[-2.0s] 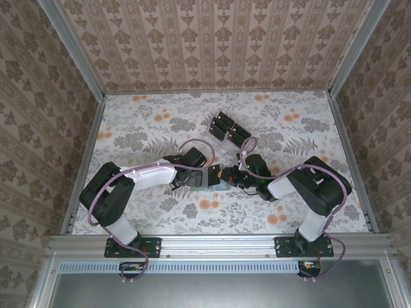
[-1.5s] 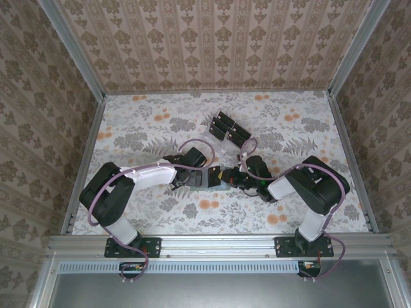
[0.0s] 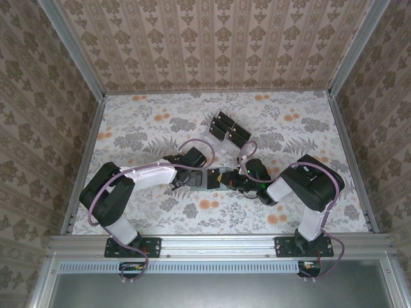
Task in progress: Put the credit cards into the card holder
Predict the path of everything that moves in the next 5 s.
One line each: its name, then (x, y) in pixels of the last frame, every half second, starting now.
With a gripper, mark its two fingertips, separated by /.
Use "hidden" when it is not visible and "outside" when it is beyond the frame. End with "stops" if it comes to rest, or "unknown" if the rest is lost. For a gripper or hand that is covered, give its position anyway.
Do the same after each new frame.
robot's left gripper: (172, 176)/(194, 179) (172, 176)/(194, 179) (172, 176)/(194, 179) (172, 176)/(194, 179) (172, 176)/(194, 179) (172, 176)/(194, 179) (172, 176)/(194, 179) (170, 173)/(193, 175) (165, 178)/(187, 179) stops
robot's right gripper: (218, 179)/(218, 179) (217, 178)/(218, 179) (218, 178)/(219, 178) (219, 177)/(219, 177) (219, 177)/(219, 177) (216, 177)/(216, 178) (214, 178)/(215, 178) (212, 170)/(221, 173) (216, 173)/(216, 173) (218, 178)/(218, 178) (214, 177)/(214, 177)

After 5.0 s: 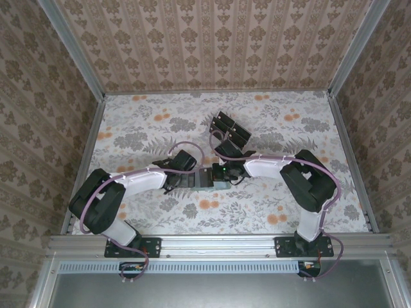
black credit card: (206, 178) (200, 178) (200, 178) (200, 178) (200, 178) (200, 178) (199, 178) (199, 178) (196, 178) stops
robot's left gripper: (166, 178)/(188, 179) (166, 179)/(188, 180) (166, 179)/(188, 180) (165, 177)/(187, 178) (163, 177)/(185, 178) (164, 178)/(186, 179) (165, 178)/(187, 179) (165, 178)/(187, 179) (160, 175)/(182, 175) (157, 178)/(179, 179) (160, 178)/(182, 179)
robot's right gripper: (214, 177)/(214, 177) (208, 178)/(209, 178) (214, 179)/(214, 179) (214, 176)/(215, 176) (207, 175)/(207, 175) (208, 178)/(208, 178) (206, 178)/(207, 178) (206, 178)/(206, 178) stops

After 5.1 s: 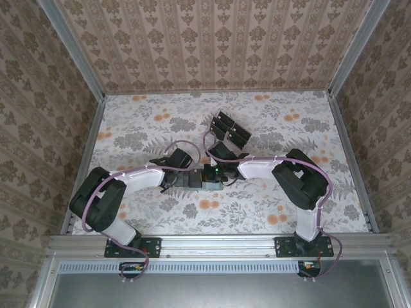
robot's left gripper: (160, 178)/(182, 179) (160, 178)/(182, 179) (159, 178)/(181, 179) (160, 175)/(182, 175) (157, 163)/(180, 161) (158, 154)/(181, 149) (159, 140)/(181, 131) (162, 134)/(182, 121) (159, 123)/(175, 104) (161, 106)/(176, 86) (165, 103)/(180, 83)
robot's right gripper: (203, 179)/(203, 179) (202, 179)/(203, 179) (202, 179)/(203, 179) (201, 179)/(201, 179) (201, 179)/(201, 179) (199, 175)/(203, 176) (203, 166)/(212, 167) (214, 143)/(226, 145) (225, 121)/(238, 124) (225, 125)/(237, 125) (226, 131)/(237, 130)

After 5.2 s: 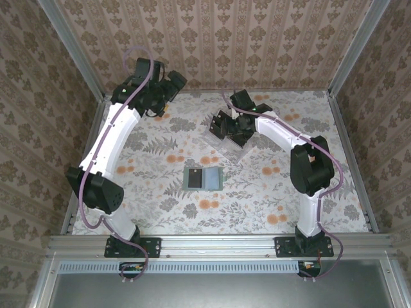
robot's left gripper: (168, 105)/(183, 85) (172, 106)/(188, 86) (172, 117)/(188, 99) (172, 123)/(189, 106) (172, 126)/(188, 109) (171, 135)/(188, 120) (161, 168)/(181, 159) (166, 176)/(188, 174) (168, 181)/(190, 180) stops
robot's right gripper: (225, 131)/(236, 130) (227, 132)/(237, 130) (227, 136)/(237, 132) (231, 134)/(240, 130) (232, 136)/(239, 133) (223, 139)/(231, 135) (212, 164)/(220, 161) (207, 167)/(215, 165) (209, 172)/(216, 170) (206, 176)/(216, 174) (197, 174)/(207, 174)

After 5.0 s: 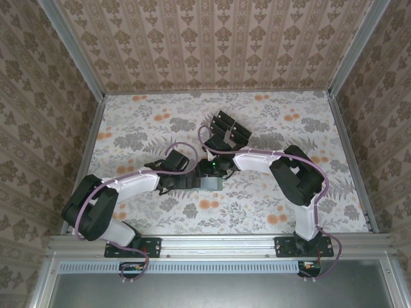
robot's left gripper: (168, 182)/(189, 182) (170, 179)/(191, 180) (181, 180)/(202, 184) (180, 178)/(202, 182) (178, 180)/(199, 184) (178, 180)/(199, 183) (176, 179)/(198, 181) (161, 173)/(184, 173) (159, 176)/(182, 175) (161, 173)/(184, 172) (165, 172)/(187, 172)
robot's right gripper: (197, 174)/(207, 174) (194, 173)/(206, 174) (193, 172)/(205, 174) (193, 172)/(204, 174) (197, 172)/(209, 175) (201, 173)/(213, 177) (195, 171)/(206, 174) (179, 167)/(191, 170) (177, 170)/(189, 172) (199, 137)/(211, 137) (215, 131)/(222, 128)

